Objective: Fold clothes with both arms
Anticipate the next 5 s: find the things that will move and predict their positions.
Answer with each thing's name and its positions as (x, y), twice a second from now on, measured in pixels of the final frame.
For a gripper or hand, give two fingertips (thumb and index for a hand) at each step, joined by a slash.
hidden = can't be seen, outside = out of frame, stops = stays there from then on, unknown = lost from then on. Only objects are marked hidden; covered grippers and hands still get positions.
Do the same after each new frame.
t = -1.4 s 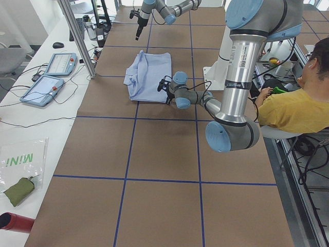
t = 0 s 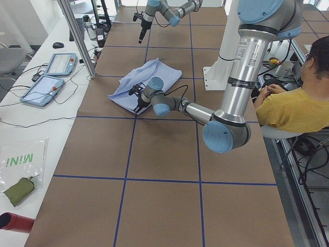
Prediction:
light blue shirt: (145, 86) (142, 88) (138, 90) (135, 92) stops
robot's left gripper: (138, 112)/(138, 112) (110, 113)/(110, 113) (103, 109)/(106, 106) (108, 110)/(116, 103) stops
robot's right gripper: (139, 43)/(142, 38) (143, 47)/(146, 43) (147, 51)/(150, 47) (150, 59)/(153, 53) (149, 72)/(150, 63) (151, 77)/(149, 68) (154, 80)/(151, 71) (154, 77)/(152, 72) (154, 78)/(152, 73) (156, 79)/(154, 75) (155, 78)/(154, 76)

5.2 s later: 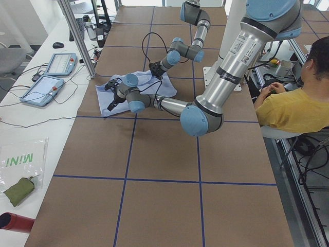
robot's right gripper: (153, 75)/(153, 75) (151, 67)/(151, 67) (147, 64)/(146, 61) (144, 67)/(143, 58) (146, 63)/(151, 58) (153, 65)/(161, 63) (158, 68)/(165, 66) (158, 70)/(164, 68) (156, 72)/(162, 69) (156, 72)/(162, 70) (158, 71)/(159, 71)

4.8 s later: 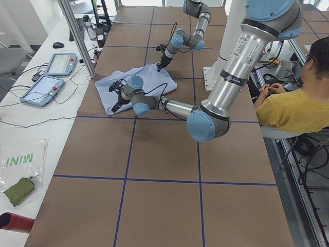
light blue shirt: (135, 88) (135, 88) (135, 88) (135, 88) (135, 88) (135, 88) (135, 87) (136, 86) (140, 84) (151, 78) (157, 77)
robot's left gripper: (114, 111)/(122, 104) (116, 109)/(123, 100) (142, 99)/(146, 88) (168, 93)/(167, 81) (175, 90)/(172, 82) (177, 91)/(174, 83) (176, 90)/(173, 83) (174, 87)/(172, 84) (174, 79)/(174, 79) (180, 65)/(180, 65) (189, 57)/(189, 57)
robot's right gripper: (157, 71)/(161, 70) (159, 70)/(159, 70) (158, 70)/(159, 70) (158, 70)/(158, 69) (158, 69)/(158, 69) (158, 69)/(158, 69) (158, 69)/(158, 69) (158, 69)/(158, 69) (163, 63)/(163, 63) (180, 55)/(180, 55) (191, 49)/(191, 49)

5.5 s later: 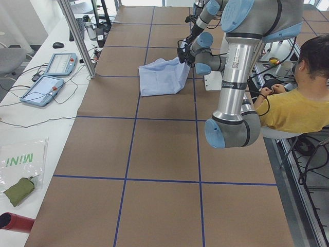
light blue shirt: (163, 77) (161, 78) (159, 79) (157, 78) stops
robot's left gripper: (186, 62)/(186, 62) (175, 62)/(175, 62) (159, 66)/(159, 66) (145, 78)/(145, 78) (141, 87)/(141, 87) (140, 89)/(141, 82) (143, 91)/(147, 80) (140, 104)/(149, 94) (128, 125)/(141, 117) (132, 148)/(144, 136) (144, 169)/(153, 153)
robot's right gripper: (186, 46)/(186, 46) (171, 50)/(171, 50) (156, 56)/(156, 56) (146, 63)/(146, 63) (143, 69)/(143, 68) (139, 69)/(143, 66) (137, 56)/(142, 51) (142, 30)/(143, 23) (151, 6)/(150, 0) (169, 2)/outside (174, 2)/outside

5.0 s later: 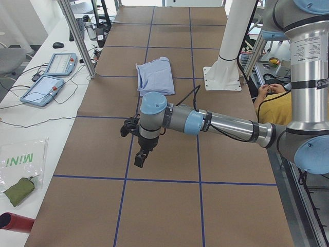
hand on the left: (268, 90)/(268, 85) (268, 90)/(268, 85) (268, 90)/(269, 85) (268, 90)/(269, 85) (268, 90)/(269, 86) (267, 90)/(268, 86) (267, 90)/(267, 86) (267, 90)/(269, 86) (269, 90)/(272, 85) (271, 89)/(275, 84) (275, 89)/(280, 84)
hand on the right: (271, 90)/(268, 86) (271, 90)/(268, 86) (271, 90)/(268, 87) (270, 91)/(268, 88) (270, 91)/(267, 88) (269, 91)/(267, 88) (269, 91)/(266, 88) (269, 91)/(267, 88) (270, 92)/(268, 89) (272, 92)/(270, 89) (276, 90)/(277, 87)
robot's left gripper: (143, 169)/(152, 153) (153, 174)/(160, 157) (163, 173)/(168, 155) (156, 171)/(162, 153) (155, 172)/(161, 154) (157, 175)/(162, 156) (157, 177)/(162, 158) (157, 177)/(162, 158) (157, 178)/(162, 159) (160, 184)/(164, 164) (165, 188)/(168, 169)

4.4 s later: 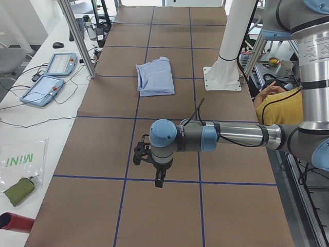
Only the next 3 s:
hand on the left: (270, 89)/(274, 84) (274, 89)/(279, 84) (278, 89)/(283, 85) (282, 89)/(288, 85) (278, 89)/(283, 86) (274, 90)/(277, 87) (272, 91)/(275, 87)
hand on the right: (271, 92)/(269, 90) (275, 90)/(275, 87) (279, 88)/(282, 85) (283, 87)/(289, 83) (282, 88)/(284, 84) (280, 89)/(280, 86) (280, 90)/(277, 87)
robot's left gripper: (160, 183)/(164, 164) (164, 188)/(168, 168) (167, 191)/(169, 171) (165, 190)/(168, 171) (162, 187)/(166, 168) (159, 183)/(164, 164) (158, 181)/(163, 162)

